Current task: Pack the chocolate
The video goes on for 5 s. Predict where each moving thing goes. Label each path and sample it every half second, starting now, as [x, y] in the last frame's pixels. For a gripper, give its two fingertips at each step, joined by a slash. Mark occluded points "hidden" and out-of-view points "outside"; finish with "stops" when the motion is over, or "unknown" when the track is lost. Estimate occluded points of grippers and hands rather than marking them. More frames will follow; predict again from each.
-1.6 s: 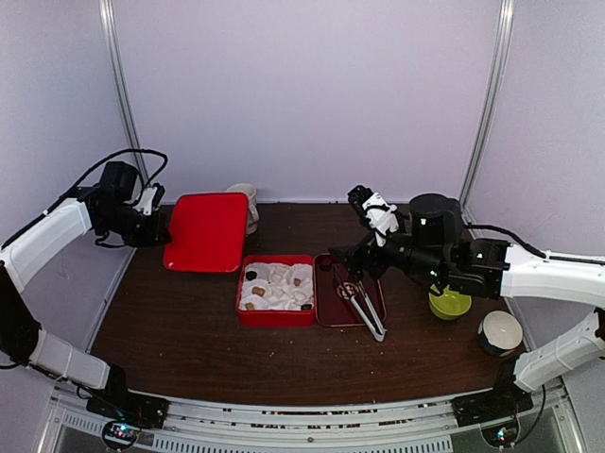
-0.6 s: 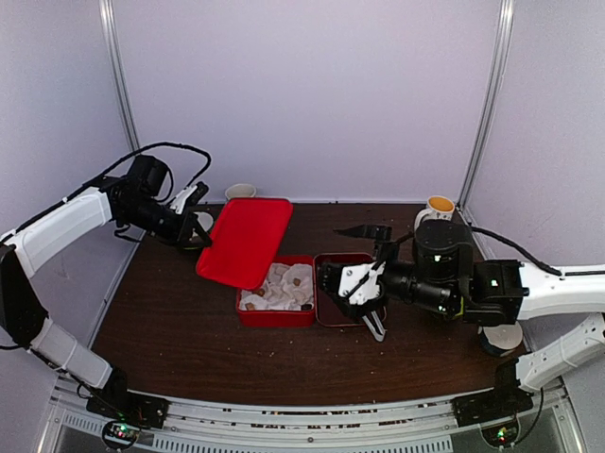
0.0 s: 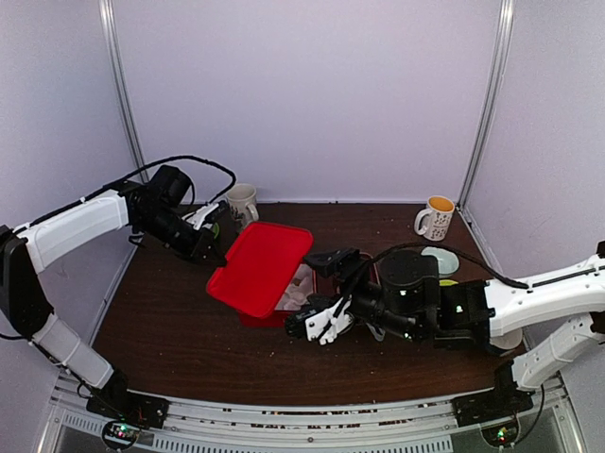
red lid: [260, 269] [262, 272] [264, 275] [265, 278] [260, 278] [253, 252] [249, 243] [246, 249] [261, 260] [260, 255] [254, 256]
left gripper: [227, 261]/[225, 265] [230, 262]/[227, 266] [233, 263]/[230, 267] [231, 255]/[228, 260] [204, 210]/[202, 216] [156, 198]/[154, 206] [165, 210]/[162, 217] [198, 234]/[197, 243] [219, 254]/[218, 260] [215, 250]/[214, 256] [214, 256]/[211, 261]
right gripper: [302, 258]/[311, 270] [297, 269]/[304, 279] [292, 280]/[298, 289] [288, 289]/[292, 296] [286, 287]/[289, 293] [287, 265]/[289, 269] [283, 251]/[284, 254] [273, 246]/[275, 250] [275, 248]/[277, 252] [273, 240]/[275, 244] [268, 241]/[270, 245]

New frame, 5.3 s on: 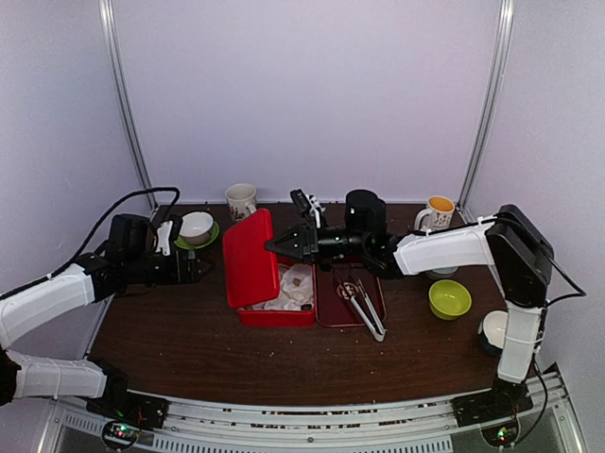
red lid: [251, 259] [256, 272] [260, 271] [261, 271] [267, 271] [271, 274] [275, 277] stops
left gripper: [215, 263]/[212, 268] [229, 277]/[227, 281] [236, 284]/[235, 287] [240, 287]/[239, 290] [243, 285]/[241, 288] [246, 282]/[244, 285] [250, 279]/[248, 282] stops
right gripper: [265, 244]/[267, 248] [272, 256]/[274, 260] [279, 256]/[281, 260] [284, 257]/[286, 260] [294, 258]/[296, 261] [300, 262]/[302, 265] [305, 266]/[307, 269] [310, 269]/[312, 272] [314, 262]/[316, 266] [321, 249]/[323, 253] [336, 224]/[349, 241]

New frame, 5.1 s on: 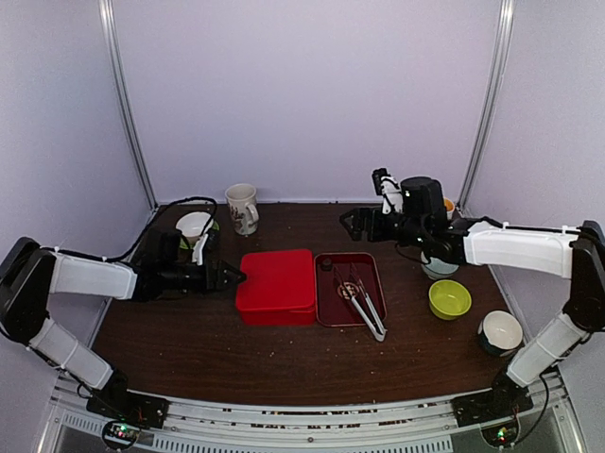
left gripper: [247, 276]/[245, 279] [240, 269]/[238, 272] [237, 274]/[236, 277] [236, 278]/[234, 280] [237, 278]/[235, 281] [233, 280]/[231, 283] [242, 300]/[239, 304] [249, 312]/[246, 316] [253, 313]/[250, 316] stops
right gripper: [339, 218]/[355, 239] [349, 190]/[364, 219] [291, 194]/[315, 226] [276, 196]/[302, 227] [300, 198]/[324, 234] [314, 206]/[333, 240] [307, 235]/[325, 259] [305, 239]/[320, 253] [301, 244]/[313, 253] [295, 247]/[308, 254] [291, 253]/[303, 259]

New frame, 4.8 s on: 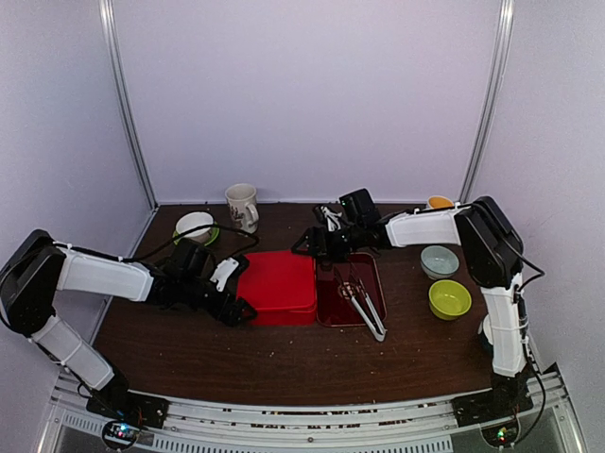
red lid: [276, 280] [271, 283] [269, 284] [269, 284] [272, 286] [267, 293] stops
red box of chocolates: [276, 291] [272, 294] [270, 295] [270, 295] [272, 298] [271, 306] stops
left gripper: [257, 312]/[254, 317] [254, 316]/[251, 321] [252, 318]/[249, 323] [254, 317]/[251, 322] [254, 317]/[251, 322] [248, 323]/[245, 328] [242, 322]/[239, 327] [232, 320]/[230, 324] [223, 310]/[221, 314] [217, 312]/[215, 316] [226, 282]/[224, 286]
right gripper: [291, 249]/[304, 256] [291, 262]/[300, 267] [289, 265]/[297, 270] [285, 251]/[295, 257] [290, 256]/[299, 261] [293, 268]/[299, 272] [294, 269]/[299, 272] [295, 266]/[300, 271] [294, 262]/[300, 267] [282, 252]/[289, 258] [297, 271]/[302, 276]

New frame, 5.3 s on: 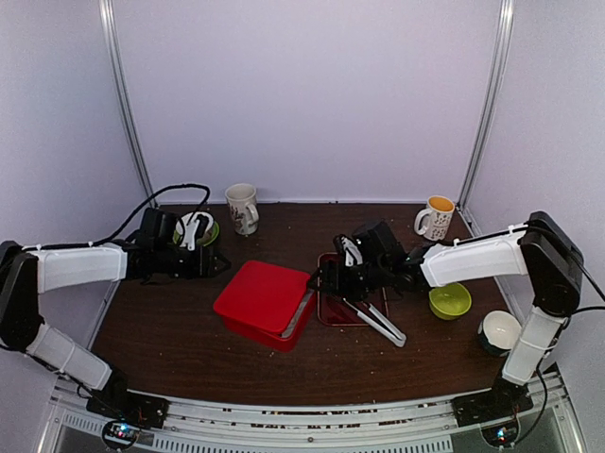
left gripper: [232, 263]/[230, 267] [243, 270]/[241, 274] [246, 273]/[244, 276] [246, 271]/[244, 274] [247, 269]/[245, 273] [249, 268]/[247, 273] [251, 270]/[249, 275] [255, 274]/[253, 279] [254, 279]/[251, 283] [252, 283]/[249, 288] [250, 288]/[247, 293]
right gripper: [306, 283]/[310, 288] [298, 286]/[302, 291] [297, 289]/[302, 293] [301, 289]/[305, 294] [302, 289]/[305, 293] [301, 290]/[305, 295] [300, 293]/[305, 298] [299, 298]/[304, 302] [295, 306]/[301, 311] [292, 316]/[297, 321] [288, 325]/[293, 330]

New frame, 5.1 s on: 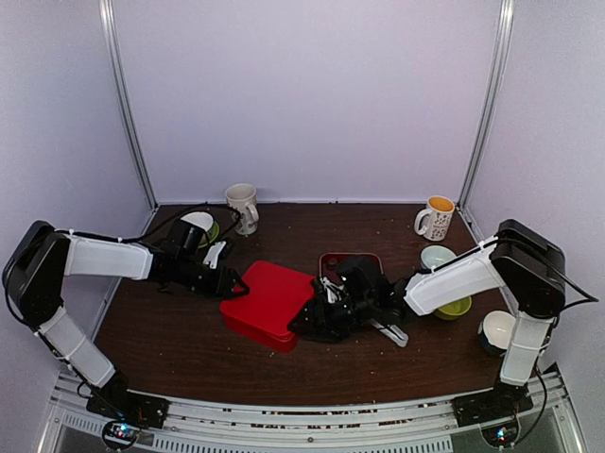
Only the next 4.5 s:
left gripper: [250, 289]/[247, 293] [253, 287]/[250, 292] [255, 288]/[252, 293] [255, 289]/[252, 294] [253, 286]/[250, 291] [251, 284]/[248, 288] [253, 284]/[251, 288] [255, 277]/[253, 281] [258, 272]/[256, 275] [263, 268]/[261, 271]
right gripper: [287, 327]/[292, 331] [287, 328]/[292, 333] [286, 327]/[292, 331] [295, 311]/[300, 315] [296, 301]/[302, 306] [296, 302]/[302, 307] [300, 309]/[304, 314] [315, 293]/[320, 298] [315, 283]/[320, 287] [314, 278]/[318, 283]

